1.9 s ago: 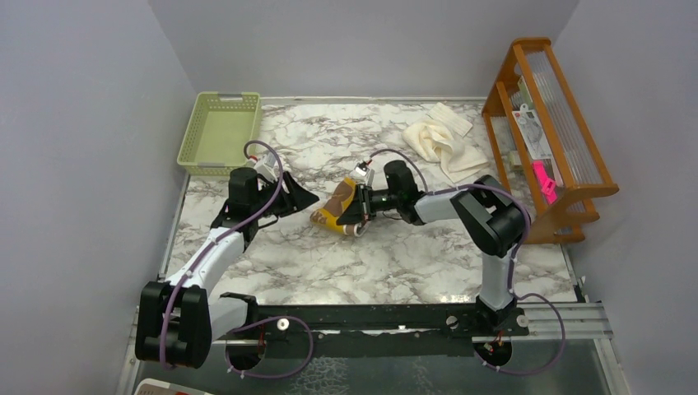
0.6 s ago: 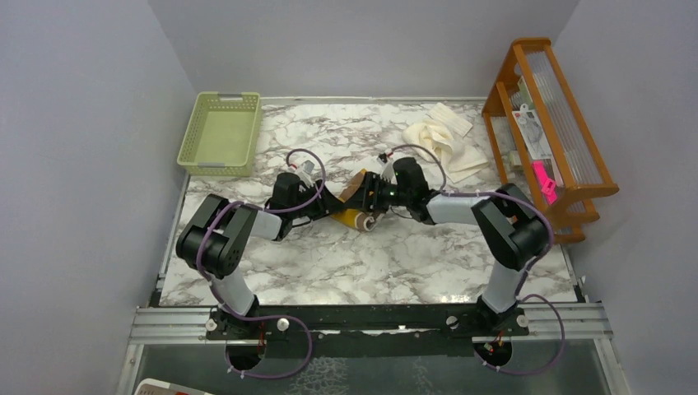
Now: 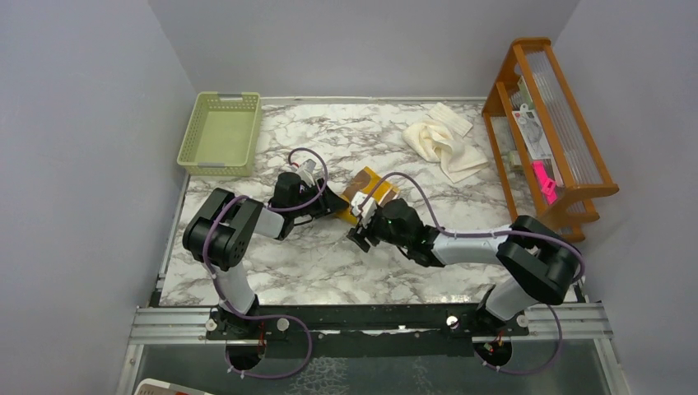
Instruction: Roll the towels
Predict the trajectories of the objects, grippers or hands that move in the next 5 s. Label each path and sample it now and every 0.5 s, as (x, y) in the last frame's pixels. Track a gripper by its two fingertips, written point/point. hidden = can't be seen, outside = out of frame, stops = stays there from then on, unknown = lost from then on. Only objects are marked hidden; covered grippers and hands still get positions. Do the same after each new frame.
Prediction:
yellow and brown towel: (366, 196) (367, 196) (367, 195) (355, 201) (340, 220) (339, 223) (341, 222) stops
robot's left gripper: (341, 207)/(348, 204) (341, 207)/(348, 205) (341, 207)/(347, 205) (313, 198)/(322, 192) (304, 200)/(315, 195) (318, 209)/(327, 206) (333, 218)/(342, 214) (336, 215)/(343, 212) (339, 214)/(346, 212) stops
robot's right gripper: (347, 234)/(358, 215) (347, 226)/(355, 209) (349, 223)/(354, 213) (347, 218)/(348, 216) (334, 244)/(335, 242) (339, 234)/(340, 234) (341, 233)/(341, 233) (340, 225)/(345, 229) (360, 224)/(370, 216) (342, 245)/(346, 229) (346, 234)/(347, 230)

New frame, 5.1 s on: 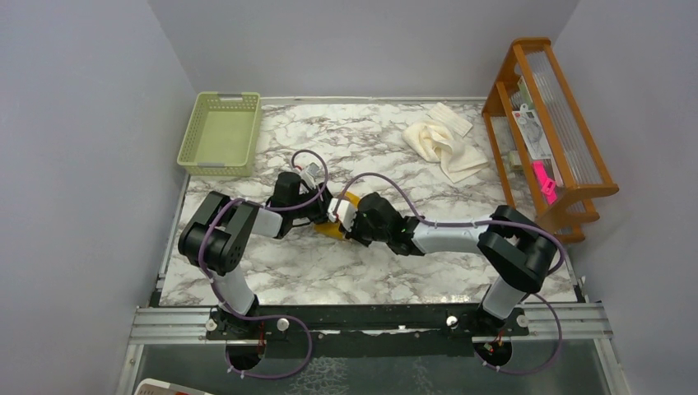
yellow and brown towel: (341, 217) (339, 219) (340, 225) (350, 223) (350, 223) (348, 222) (346, 222) (345, 221) (346, 220) (343, 216) (353, 205)
robot's left gripper: (341, 213)/(348, 211) (328, 215)/(335, 212) (305, 201)/(317, 195) (326, 204)/(334, 201) (343, 211)/(350, 208) (344, 214)/(350, 211) (345, 211)/(351, 209) (345, 211)/(352, 208) (345, 210)/(352, 208) (322, 193)/(329, 188) (312, 201)/(321, 197)
robot's right gripper: (346, 232)/(347, 230) (351, 234)/(352, 232) (349, 237)/(350, 236) (360, 229)/(361, 230) (359, 229)/(361, 230) (360, 217)/(369, 217) (357, 238)/(363, 221) (346, 237)/(349, 220) (349, 232)/(350, 224) (349, 224)/(349, 222) (353, 204)/(355, 203)

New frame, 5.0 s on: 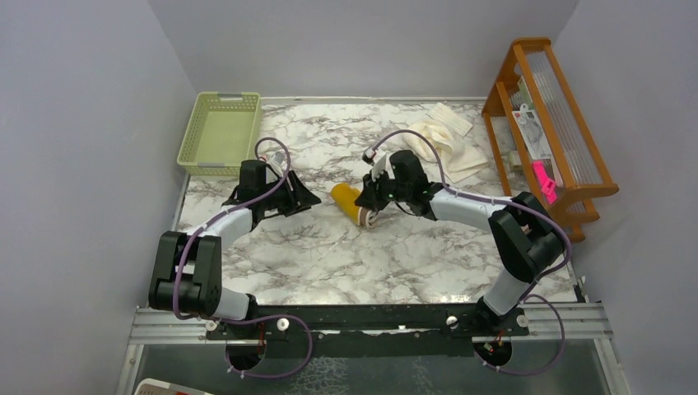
yellow and brown towel: (353, 204) (353, 213) (355, 216) (356, 219) (328, 187) (272, 119) (242, 99) (230, 101) (237, 114) (240, 118) (238, 123)
robot's left gripper: (312, 205)/(321, 200) (333, 212)/(344, 202) (344, 219)/(354, 205) (355, 214)/(359, 206) (342, 190)/(346, 186) (273, 115)/(277, 110) (218, 106)/(220, 99) (221, 99)/(222, 92) (230, 117)/(233, 101) (229, 124)/(232, 99) (227, 101)/(237, 76)
robot's right gripper: (355, 203)/(356, 202) (353, 214)/(354, 214) (359, 216)/(360, 216) (358, 216)/(358, 216) (366, 201)/(373, 198) (378, 193)/(387, 187) (379, 201)/(388, 195) (379, 202)/(387, 197) (379, 202)/(388, 197) (380, 201)/(389, 195) (391, 152)/(414, 154)

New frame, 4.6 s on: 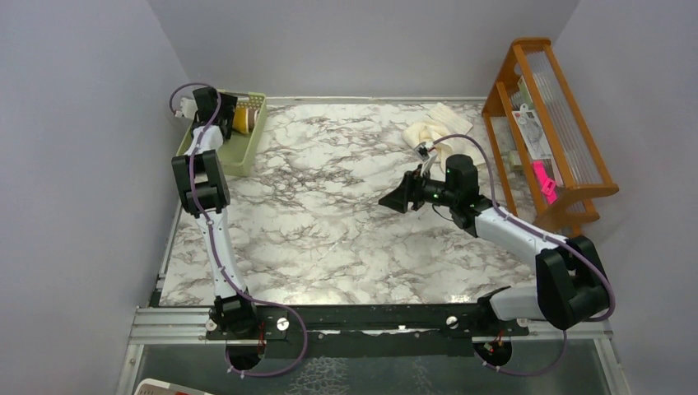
cream towel: (445, 143) (444, 145) (444, 147) (443, 148) (443, 148) (443, 148) (436, 147) (404, 146) (332, 164) (328, 190) (327, 191)
robot's left gripper: (229, 126)/(233, 101) (226, 97)/(237, 72) (232, 116)/(249, 94) (223, 137)/(234, 122) (230, 135)/(230, 135) (231, 135)/(231, 135) (231, 122)/(233, 119) (208, 75)/(218, 63) (249, 119)/(262, 110) (289, 199)/(305, 193) (283, 210)/(301, 206)
robot's right gripper: (380, 201)/(389, 195) (393, 142)/(417, 145) (425, 137)/(451, 137) (431, 148)/(456, 147) (430, 154)/(455, 153) (430, 153)/(454, 151) (429, 151)/(444, 150) (376, 119)/(378, 118) (428, 151)/(454, 156) (409, 164)/(435, 165) (371, 175)/(394, 174)

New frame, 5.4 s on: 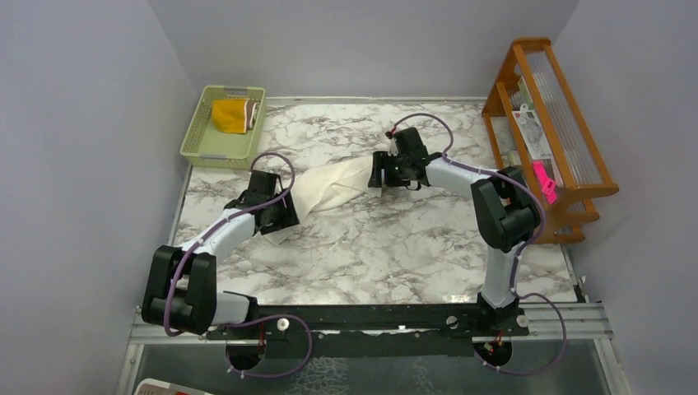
cream towel: (328, 189) (334, 187) (341, 185) (345, 185) (347, 187) (347, 188) (349, 191) (349, 191) (349, 191) (346, 190) (325, 181)
robot's left gripper: (281, 227)/(299, 221) (280, 231)/(297, 225) (284, 227)/(284, 227) (273, 230)/(287, 225) (279, 232)/(282, 230) (278, 221)/(279, 221) (277, 243)/(288, 238) (281, 233)/(292, 229) (282, 240)/(289, 237) (284, 237)/(287, 236) (254, 163)/(254, 163)
robot's right gripper: (369, 185)/(385, 185) (378, 185)/(380, 184) (389, 186)/(390, 186) (407, 180)/(408, 180) stops

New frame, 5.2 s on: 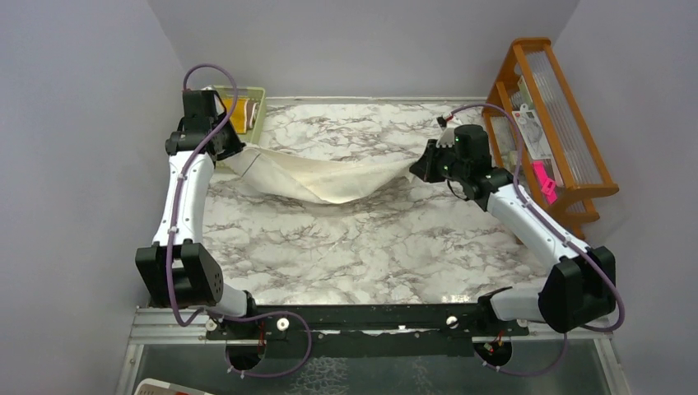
cream towel: (316, 177) (319, 140) (353, 129) (406, 183) (405, 183) (401, 182) (382, 176) (365, 159) (356, 131) (352, 112) (351, 91)
robot's left gripper: (238, 148)/(239, 148) (239, 125)/(239, 125) (237, 131)/(250, 124) (313, 202)/(326, 198) (344, 129)/(356, 128) (342, 145)/(351, 145) (343, 144)/(343, 144) (258, 114)/(258, 114) (215, 79)/(216, 79) (230, 56)/(230, 56) (256, 174)/(256, 174)
robot's right gripper: (411, 169)/(413, 168) (407, 133)/(408, 133) (428, 153)/(430, 153) (425, 189)/(426, 189) (426, 188)/(427, 188) (426, 189)/(428, 189) (427, 189)/(429, 189) (434, 165)/(436, 165) (456, 111)/(458, 111) (459, 76)/(460, 76) (442, 178)/(443, 179)

